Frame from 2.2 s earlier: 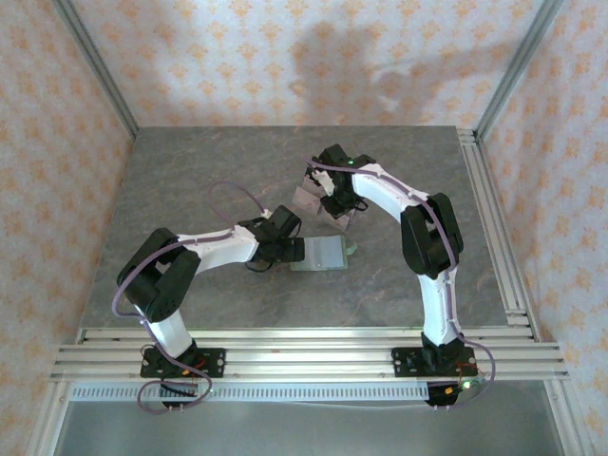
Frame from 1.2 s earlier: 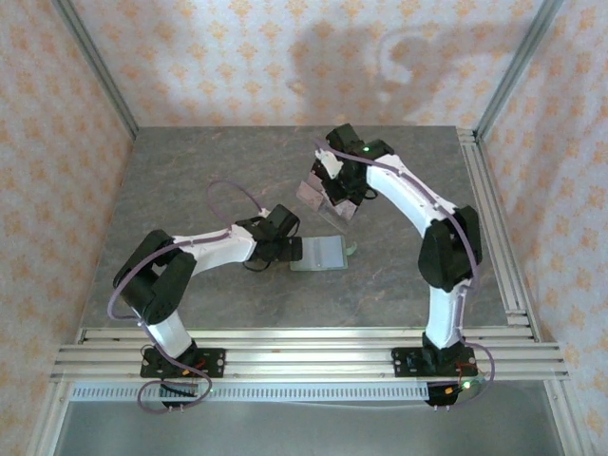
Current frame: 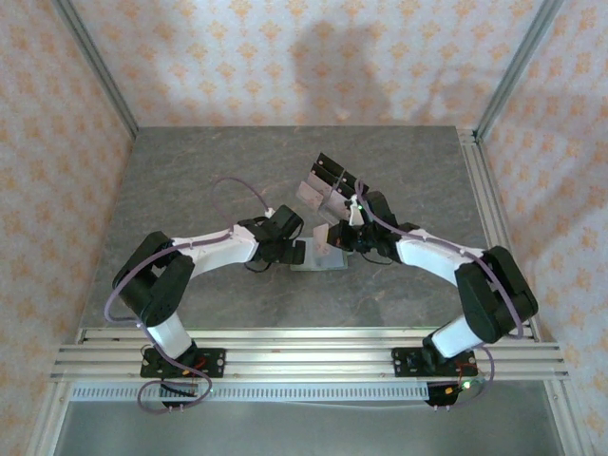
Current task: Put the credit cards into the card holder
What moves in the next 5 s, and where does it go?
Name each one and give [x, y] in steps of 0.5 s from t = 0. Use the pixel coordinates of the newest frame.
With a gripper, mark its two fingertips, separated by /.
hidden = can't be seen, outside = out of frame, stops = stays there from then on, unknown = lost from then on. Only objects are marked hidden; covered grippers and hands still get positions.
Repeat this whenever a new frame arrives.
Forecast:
pink credit card: [321, 239] [323, 241] [325, 243] [325, 244] [323, 246] [322, 248] [322, 251] [321, 253] [317, 253] stops
robot's right gripper: [327, 239]/[327, 239] [330, 243]/[330, 243] [331, 242]/[331, 242] [332, 241]/[332, 241] [330, 244]/[330, 244] [328, 247]/[328, 247] [327, 251]/[327, 251] [326, 252]/[326, 252] [323, 251]/[323, 251] [316, 248]/[321, 251] [328, 240]/[334, 242]

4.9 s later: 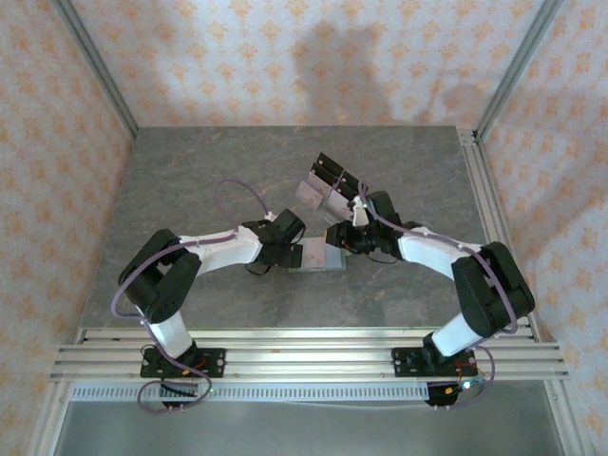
pink credit card: [314, 253] [314, 253] [311, 253] [308, 254] stops
robot's left gripper: [260, 253]/[292, 257] [253, 249]/[286, 250] [244, 254]/[277, 255] [247, 254]/[279, 255] stops
robot's right gripper: [325, 240]/[333, 243] [332, 248]/[332, 248] [329, 253]/[329, 253] [316, 253]/[316, 253] [315, 250]/[315, 250] [319, 247]/[319, 247] [315, 251]/[315, 251] [313, 251]/[313, 251] [324, 253]/[324, 253] [320, 249]/[320, 249] [318, 251]/[318, 251]

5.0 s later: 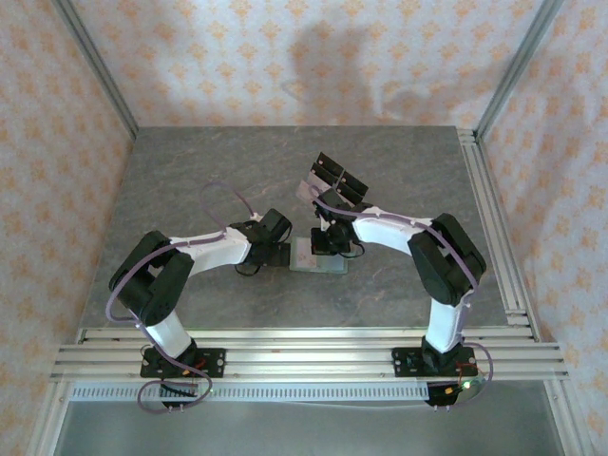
robot's left gripper: [249, 255]/[281, 256] [249, 255]/[281, 256] [249, 255]/[281, 256] [249, 255]/[281, 256] [249, 255]/[281, 256] [250, 255]/[281, 257] [249, 256]/[280, 256] [249, 256]/[280, 256] [249, 256]/[280, 256] [249, 256]/[280, 257] [234, 257]/[267, 256]
robot's right gripper: [318, 251]/[318, 251] [318, 253]/[318, 253] [321, 254]/[321, 254] [321, 255]/[321, 255] [317, 253]/[317, 253] [312, 252]/[312, 252] [316, 248]/[319, 248] [316, 245]/[316, 245] [314, 249]/[314, 249] [307, 247]/[307, 247] [310, 232]/[317, 232]

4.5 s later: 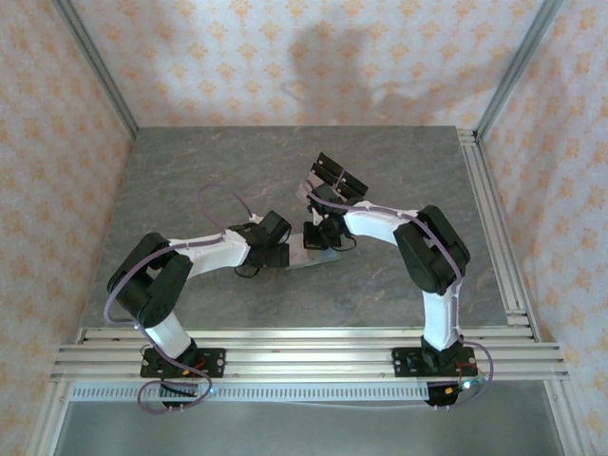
pale green card holder: [312, 249] [312, 249] [312, 249] [313, 252] [316, 252] [316, 252] [317, 251] [319, 250] stops
robot's left gripper: [249, 256]/[280, 257] [234, 257]/[267, 256] [247, 246]/[280, 245] [249, 247]/[281, 246] [247, 248]/[280, 247] [247, 249]/[280, 250] [248, 259]/[281, 260] [253, 261]/[286, 262] [257, 259]/[290, 260] [268, 258]/[300, 259] [281, 252]/[313, 255]
robot's right gripper: [308, 247]/[308, 247] [310, 232]/[317, 233] [327, 249]/[332, 249] [327, 259]/[332, 259] [320, 237]/[333, 237] [325, 248]/[338, 249] [326, 241]/[338, 241] [324, 240]/[335, 240] [315, 241]/[326, 242] [310, 242]/[321, 243] [311, 245]/[321, 246]

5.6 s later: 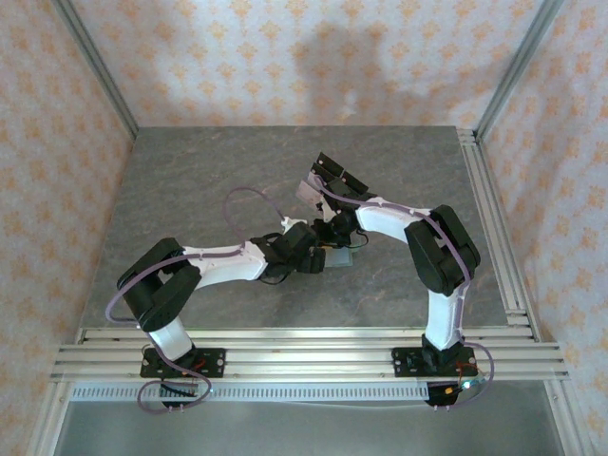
robot's left gripper: [286, 254]/[318, 257] [288, 252]/[320, 255] [287, 253]/[319, 257] [288, 252]/[319, 256] [287, 253]/[319, 256] [287, 253]/[319, 256] [284, 250]/[316, 252] [263, 248]/[297, 249] [257, 248]/[292, 248] [264, 238]/[298, 238] [262, 240]/[295, 241]
robot's right gripper: [311, 245]/[321, 246] [311, 245]/[321, 246] [311, 245]/[321, 246] [315, 229]/[326, 231] [323, 241]/[335, 244] [323, 245]/[335, 248] [316, 242]/[327, 246] [294, 240]/[305, 243] [290, 233]/[301, 236] [331, 186]/[343, 187] [343, 190]/[352, 188]

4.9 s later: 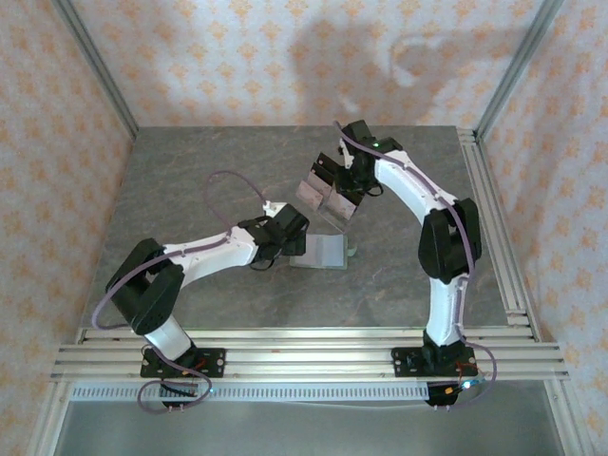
pink credit card: [340, 205] [340, 205] [340, 205] [340, 205] [340, 205] [339, 206] [338, 204] [338, 197] [334, 222] [328, 236] [325, 239]
robot's right gripper: [342, 189]/[352, 187] [341, 194]/[349, 192] [341, 197]/[348, 195] [341, 198]/[343, 197] [340, 199]/[343, 198] [340, 199]/[340, 199] [338, 195]/[338, 195] [338, 183]/[338, 183] [338, 219]/[338, 219] [335, 237]/[335, 237] [332, 236]/[332, 236]

